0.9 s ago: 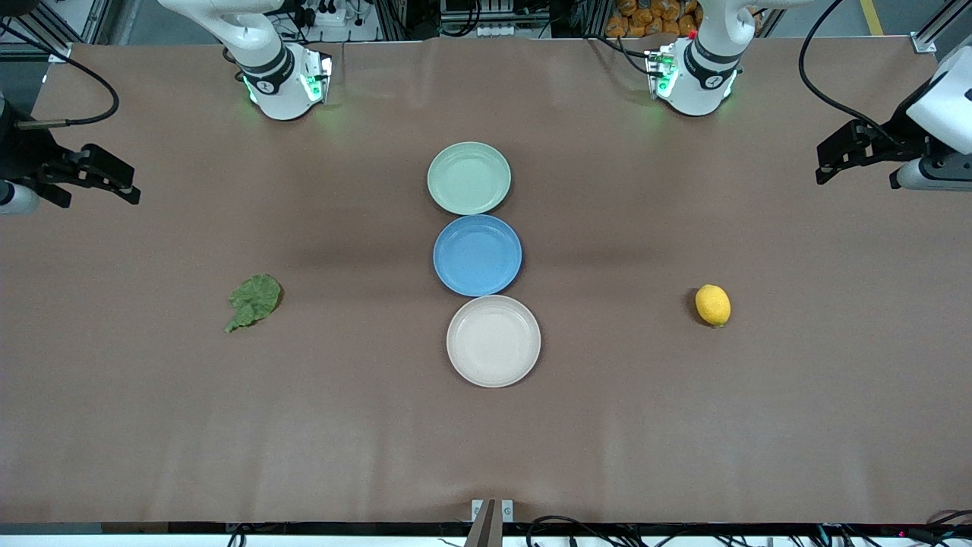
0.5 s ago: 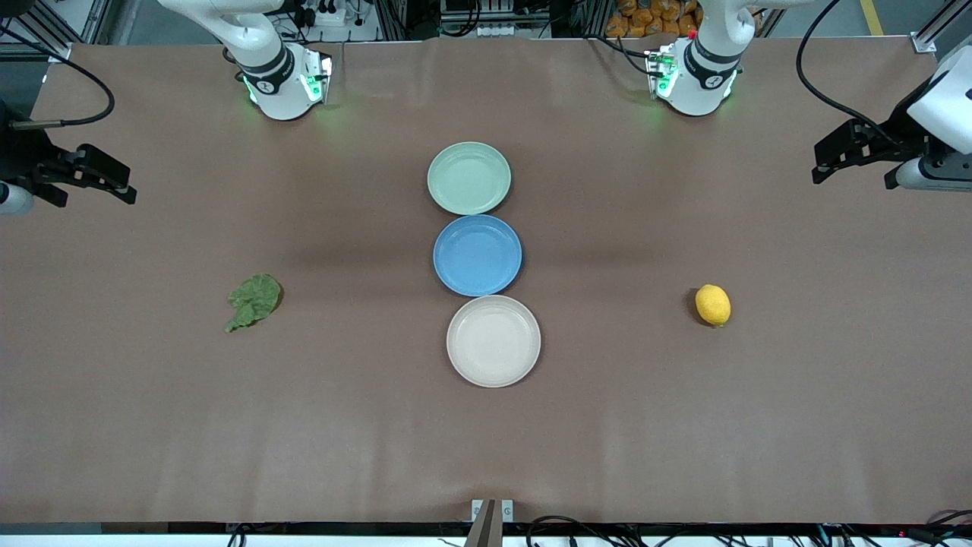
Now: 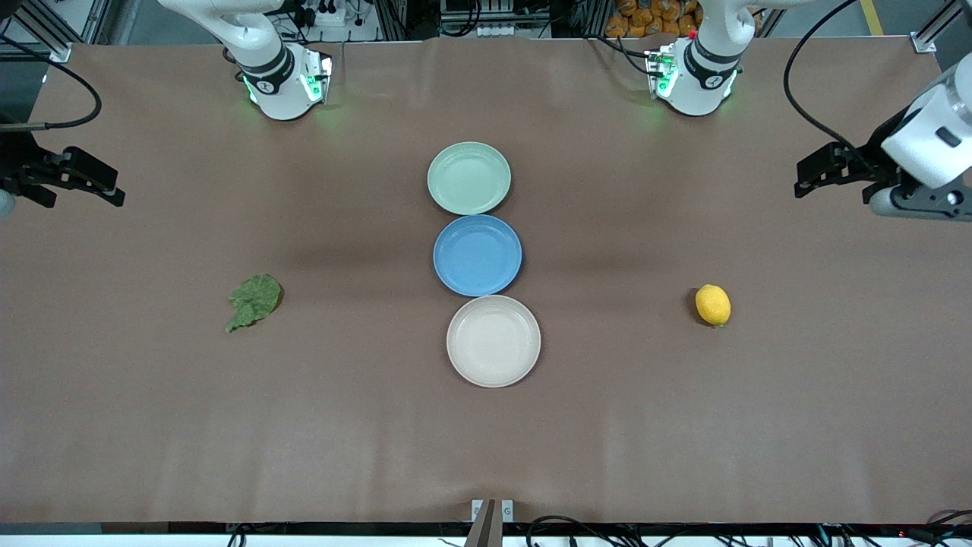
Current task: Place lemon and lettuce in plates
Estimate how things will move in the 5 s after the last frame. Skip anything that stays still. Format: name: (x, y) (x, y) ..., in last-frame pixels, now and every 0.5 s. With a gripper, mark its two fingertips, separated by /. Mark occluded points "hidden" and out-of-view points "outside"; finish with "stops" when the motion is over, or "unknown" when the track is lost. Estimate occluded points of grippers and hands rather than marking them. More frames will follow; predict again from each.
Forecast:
yellow lemon: (712, 305) (712, 305) (712, 305) (712, 305) (712, 305) (712, 305) (710, 309) (690, 318) (642, 318) (587, 327) (532, 337)
green lettuce leaf: (254, 301) (254, 301) (254, 301) (254, 301) (254, 301) (254, 301) (254, 301) (255, 300) (276, 292) (339, 262) (403, 232)
robot's left gripper: (799, 193)/(861, 198) (766, 225)/(823, 229) (732, 283)/(780, 285) (707, 304)/(751, 305) (690, 301)/(731, 302) (694, 302)/(728, 302) (695, 307)/(725, 307) (677, 319)/(709, 318) (630, 318)/(661, 314) (562, 331)/(591, 321) (513, 339)/(539, 326)
robot's right gripper: (57, 202)/(120, 200) (58, 203)/(120, 202) (58, 204)/(121, 202) (76, 226)/(136, 224) (166, 279)/(213, 278) (212, 302)/(252, 304) (227, 305)/(263, 308) (240, 304)/(258, 306) (264, 300)/(265, 300) (331, 278)/(332, 278) (405, 238)/(406, 238)

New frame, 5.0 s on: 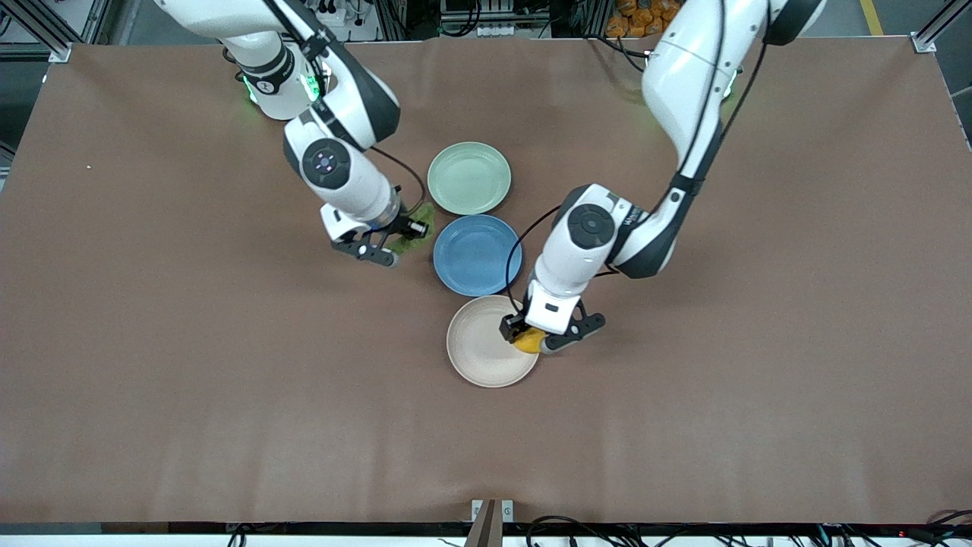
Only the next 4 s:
yellow lemon: (527, 337) (513, 345) stops
green lettuce leaf: (409, 229) (449, 187) (466, 170) stops
robot's left gripper: (510, 339)/(536, 327) (490, 341)/(520, 327) (501, 357)/(536, 341) (578, 373)/(617, 355) (651, 366)/(695, 350) (690, 331)/(737, 316) (738, 263)/(787, 251) (769, 258)/(820, 245) (786, 234)/(845, 226)
robot's right gripper: (410, 235)/(411, 235) (452, 189)/(453, 189) (469, 163)/(470, 163) (461, 174)/(468, 175) (440, 177)/(473, 188) (400, 194)/(441, 209) (327, 226)/(377, 236) (220, 235)/(277, 240) (131, 247)/(191, 249)

